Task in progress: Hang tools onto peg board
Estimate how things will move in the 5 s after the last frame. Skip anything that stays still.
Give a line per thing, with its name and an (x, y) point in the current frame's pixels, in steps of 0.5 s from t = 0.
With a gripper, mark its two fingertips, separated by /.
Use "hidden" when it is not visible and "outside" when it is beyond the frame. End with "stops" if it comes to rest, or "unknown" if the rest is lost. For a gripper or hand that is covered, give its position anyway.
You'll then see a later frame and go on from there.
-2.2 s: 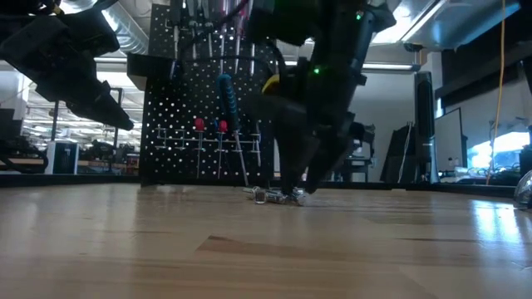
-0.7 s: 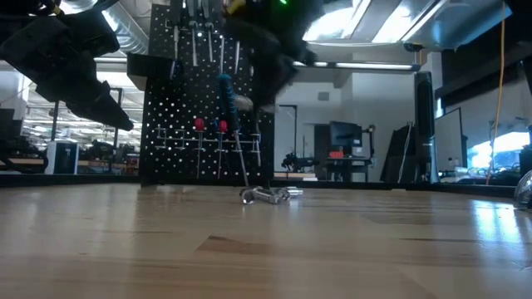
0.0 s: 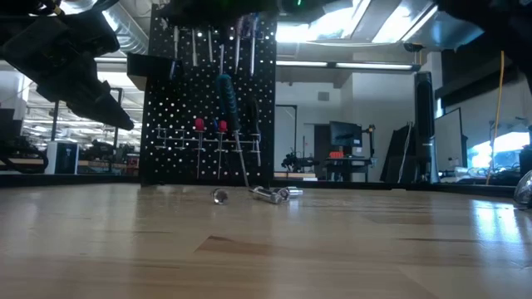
chrome socket: (219, 196) (188, 196) (145, 196) (90, 196) hidden hidden hidden hidden hidden hidden hidden
robot's left gripper: (133, 128)/(129, 121) (133, 128)/(128, 121) (132, 128)/(128, 122) (123, 133)/(115, 125) (59, 157)/(2, 159) outside outside outside (111, 114)/(103, 113) (169, 23)/(169, 21) (170, 40)/(173, 40)
robot's right gripper: (164, 16)/(167, 19) (165, 34)/(172, 40) (181, 16)/(193, 29) (247, 52)/(250, 61) (268, 128)/(270, 131) (259, 125)/(263, 128) (261, 127)/(264, 128) (290, 141)/(290, 140) (322, 172)/(319, 165) (314, 178)/(312, 169) (305, 175)/(304, 166)

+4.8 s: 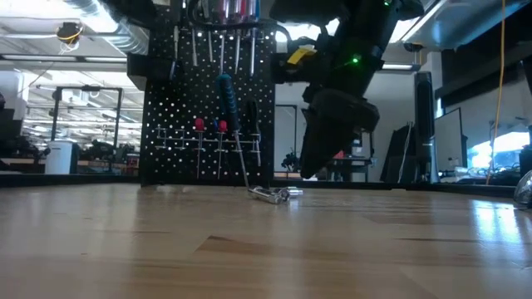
robot's left gripper: (169, 33)/(171, 32) (165, 39)/(172, 37) (115, 66)/(108, 53) (73, 110)/(60, 95) (93, 125)/(86, 107) (112, 132)/(106, 119) (115, 129)/(108, 117) stops
robot's right gripper: (305, 175)/(304, 166) (307, 174)/(307, 164) (305, 141)/(307, 136) (298, 172)/(293, 168) (296, 197)/(288, 191) (293, 199)/(291, 198) (230, 117)/(231, 116) (185, 33)/(189, 34) (167, 33)/(171, 36) (165, 37)/(176, 42) (222, 51)/(228, 59)

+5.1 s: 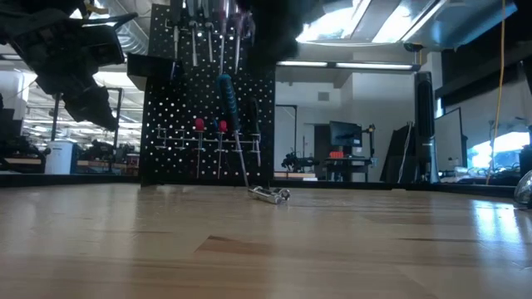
chrome socket: (281, 194) (281, 194) (285, 195) (293, 195) (279, 194) (280, 194) (280, 194) (278, 179) (226, 87) hidden hidden
long chrome socket: (265, 195) (265, 195) (265, 195) (265, 195) (265, 195) (265, 195) (254, 195) stops
robot's right gripper: (246, 69)/(251, 78) (271, 155)/(288, 161) (275, 181)/(294, 186) (289, 205)/(300, 205) (298, 207)/(299, 207) (285, 176)/(300, 179) (273, 203)/(291, 203) (283, 196)/(287, 195) (218, 86)/(223, 88) (187, 26)/(192, 30) (181, 20)/(185, 24)

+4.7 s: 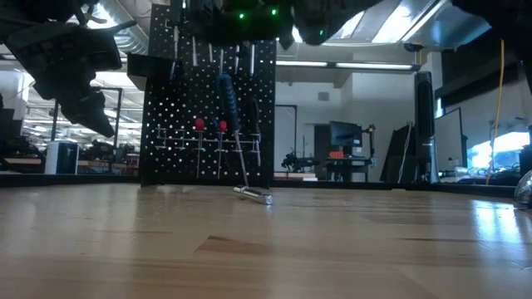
long chrome socket: (253, 195) (253, 195) (253, 195) (253, 195) (253, 195) (253, 195) (247, 180) (242, 165) (221, 113) (185, 26) (177, 19)
robot's right gripper: (186, 28)/(190, 32) (181, 20)/(185, 24) (174, 24)/(178, 28) (164, 35)/(173, 43) (192, 23)/(202, 40) (239, 137)/(257, 142) (250, 188)/(270, 191) (257, 207)/(260, 207) (226, 112)/(229, 113) (182, 27)/(185, 30) (177, 12)/(179, 15)

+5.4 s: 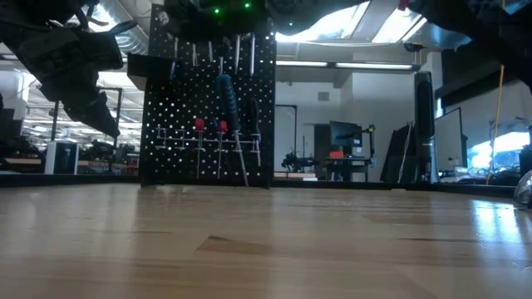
clear safety glasses: (529, 190) (529, 190) (529, 190) (529, 190) (529, 190) (529, 190) (529, 190) (529, 190) (462, 115) (318, 21) (278, 11)
robot's left gripper: (118, 135)/(114, 127) (118, 135)/(114, 127) (131, 122)/(126, 113) (156, 82)/(147, 73) (156, 69)/(148, 56) (156, 69)/(148, 57) (154, 69)/(146, 56) (154, 69)/(146, 56) (155, 67)/(146, 54) (166, 53)/(155, 36) (204, 42)/(198, 19)
robot's right gripper: (168, 29)/(171, 31) (161, 26)/(173, 36) outside/(210, 8) outside (357, 24)/(356, 27) outside outside outside (489, 139)/(488, 139) (315, 9)/(314, 10) outside

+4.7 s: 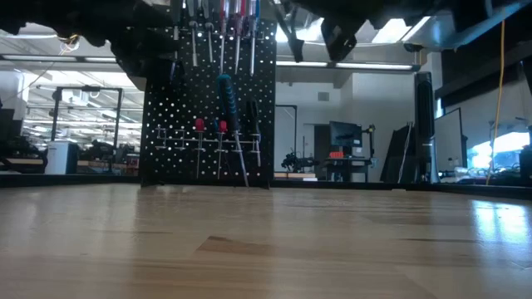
clear safety glasses: (294, 12) (268, 11) (249, 17) (245, 19) (244, 23) (247, 29) (252, 43) (253, 46) (222, 44) (197, 43) (198, 46)
robot's left gripper: (178, 47)/(169, 27) (223, 36)/(219, 10) (251, 21)/outside (258, 27)/outside (263, 10)/(262, 6) (233, 30)/(233, 29) (232, 42)/(231, 41) (214, 48)/(210, 45) (145, 59)/(135, 45) (175, 79)/(170, 62) (171, 83)/(164, 67)
robot's right gripper: outside outside (249, 6)/(249, 7) (248, 8)/(248, 8) (249, 19)/(248, 19) (250, 26)/(250, 26) (266, 48)/(265, 48) (259, 51)/(258, 51) (226, 54)/(226, 54) (188, 61)/(188, 61) (187, 63)/(187, 63)

